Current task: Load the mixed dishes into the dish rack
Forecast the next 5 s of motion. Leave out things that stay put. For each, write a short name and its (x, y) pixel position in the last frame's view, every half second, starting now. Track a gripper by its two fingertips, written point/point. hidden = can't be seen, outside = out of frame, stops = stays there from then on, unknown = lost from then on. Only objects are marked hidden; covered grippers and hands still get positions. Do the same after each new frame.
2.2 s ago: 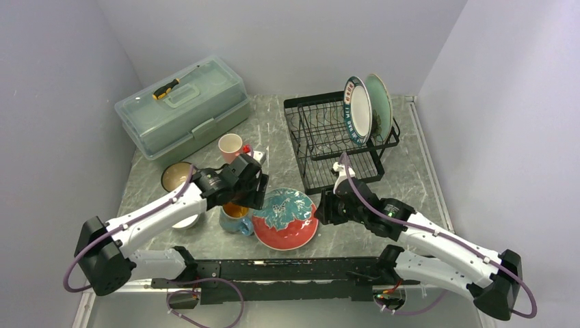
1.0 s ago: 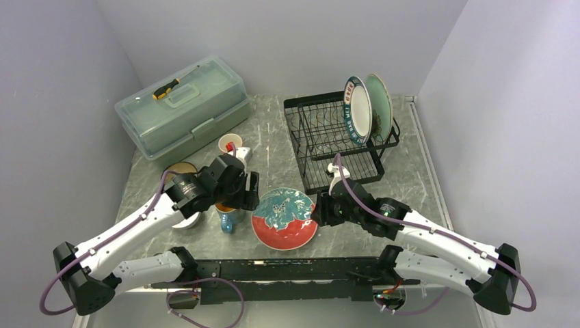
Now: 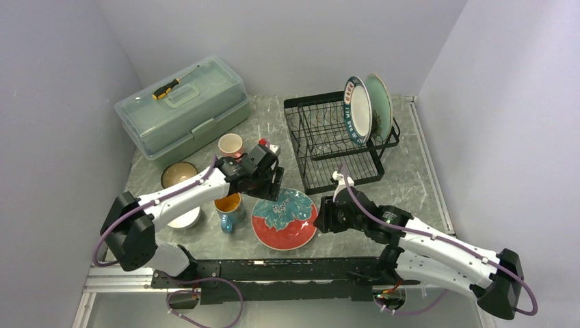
red and teal floral plate: (285, 219) (285, 219) (285, 219) (285, 219) (289, 220) (293, 221) (299, 222) (301, 222) (303, 222) (306, 222) (315, 221)
robot's left gripper: (257, 192)/(276, 197) (253, 195)/(267, 197) (255, 202)/(264, 204) (256, 204)/(260, 204) (258, 205)/(261, 205) (266, 208)/(268, 209) (271, 210)/(273, 211) (275, 213)/(276, 213) (274, 214)/(275, 214) (269, 213)/(281, 216) (261, 197)/(281, 202)
robot's right gripper: (315, 223)/(325, 221) (311, 223)/(322, 221) (310, 223)/(321, 221) (312, 226)/(324, 224) (314, 229)/(326, 228) (313, 228)/(326, 228) (315, 228)/(326, 229) (319, 226)/(325, 228) (321, 223)/(322, 223) (325, 221)/(326, 221) (334, 216)/(335, 216)

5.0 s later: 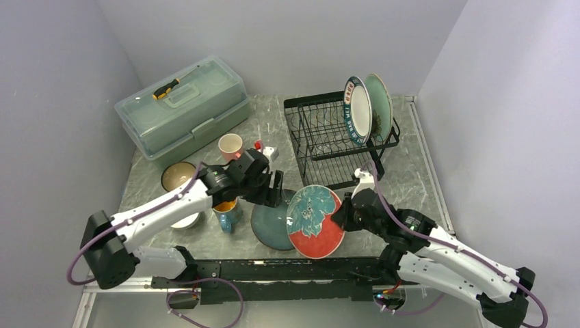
red and teal floral plate: (315, 221) (317, 210) (322, 163) (326, 124) (328, 105) (329, 99) (336, 102) stops
robot's left gripper: (261, 197)/(281, 202) (242, 192)/(268, 201) (231, 192)/(257, 202) (224, 193)/(250, 203) stops
robot's right gripper: (334, 216)/(335, 216) (337, 202)/(338, 202) (344, 158)/(345, 158) (351, 119)/(353, 118) (348, 98)/(351, 97) (346, 96)/(348, 95) (352, 101)/(354, 100) stops

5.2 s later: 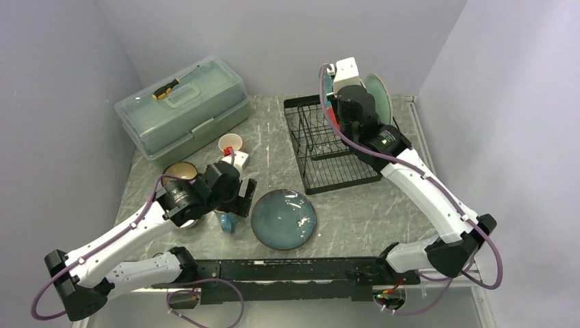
robot's left gripper: (223, 194)/(249, 204) (223, 194)/(249, 204) (223, 194)/(249, 204) (223, 194)/(249, 204) (223, 195)/(249, 205) (222, 195)/(249, 205) (223, 195)/(249, 205) (229, 195)/(255, 205) (245, 194)/(270, 205) (256, 201)/(271, 206) (254, 207)/(262, 209)
robot's right gripper: (347, 99)/(349, 99) (347, 97)/(348, 97) (345, 106)/(346, 106) (346, 111)/(348, 111) (347, 114)/(349, 114) (332, 117)/(350, 115) (338, 122)/(358, 120) (335, 167)/(354, 164) (324, 200)/(342, 197) (320, 216)/(337, 216) (314, 220)/(329, 221)

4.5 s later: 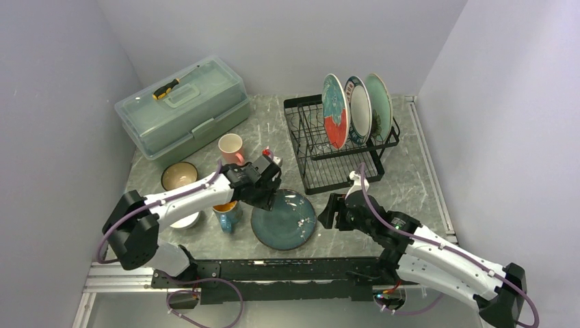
dark teal plate: (284, 219) (284, 219) (283, 219) (283, 219) (283, 219) (284, 219) (291, 220) (292, 221) (294, 221) (300, 222) (305, 213)
robot's left gripper: (256, 202)/(270, 207) (253, 207)/(261, 209) (251, 208)/(256, 209) (253, 210)/(253, 210) (253, 211)/(253, 211) (255, 213)/(255, 213) (262, 216)/(262, 216) (262, 217)/(263, 217) (260, 221)/(267, 222) (254, 210)/(272, 213) (241, 193)/(266, 200)
robot's right gripper: (319, 216)/(336, 217) (313, 220)/(329, 221) (311, 223)/(326, 225) (310, 224)/(326, 226) (309, 225)/(324, 228) (304, 223)/(317, 227) (303, 218)/(311, 222) (310, 220)/(311, 220) (312, 220)/(313, 221) (317, 220)/(319, 220) (322, 208)/(323, 207)

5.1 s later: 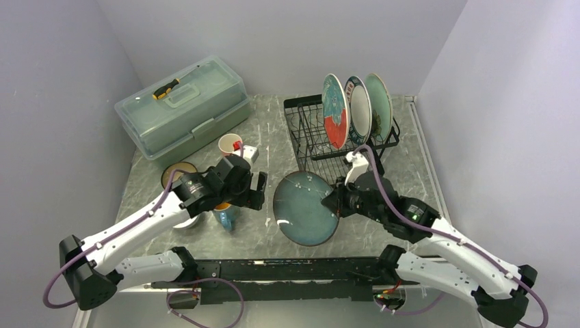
dark teal plate: (306, 207) (307, 171) (307, 132) (304, 104) (304, 93) (307, 97) (313, 106) (317, 107) (315, 110) (314, 108) (312, 105)
robot's left gripper: (236, 192)/(263, 199) (227, 191)/(253, 200) (222, 192)/(249, 201) stops
robot's right gripper: (324, 200)/(325, 200) (332, 164)/(334, 163) (326, 125)/(328, 125) (321, 98)/(323, 97) (321, 86)/(323, 85) (325, 91)/(327, 91) (332, 100)/(334, 99) (334, 100)/(336, 100) (333, 103)/(335, 103) (332, 106)/(334, 105) (329, 96)/(331, 96)

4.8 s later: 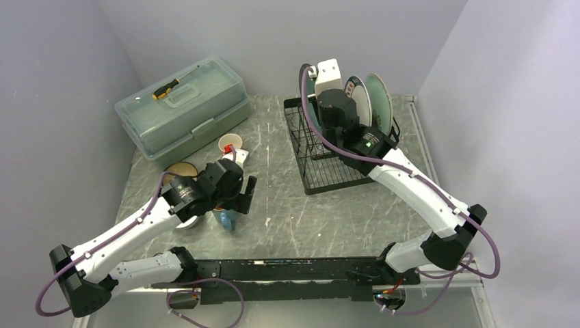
dark teal plate: (314, 106) (310, 104) (308, 107) (311, 114) (313, 117) stops
robot's right gripper: (330, 98)/(332, 98) (326, 100)/(328, 99) (325, 103)/(327, 103) (325, 108)/(327, 108) (324, 115)/(326, 115) (327, 120)/(329, 120) (326, 121)/(329, 121) (324, 123)/(326, 123) (325, 124)/(327, 124) (318, 128)/(330, 126) (316, 127)/(331, 124)

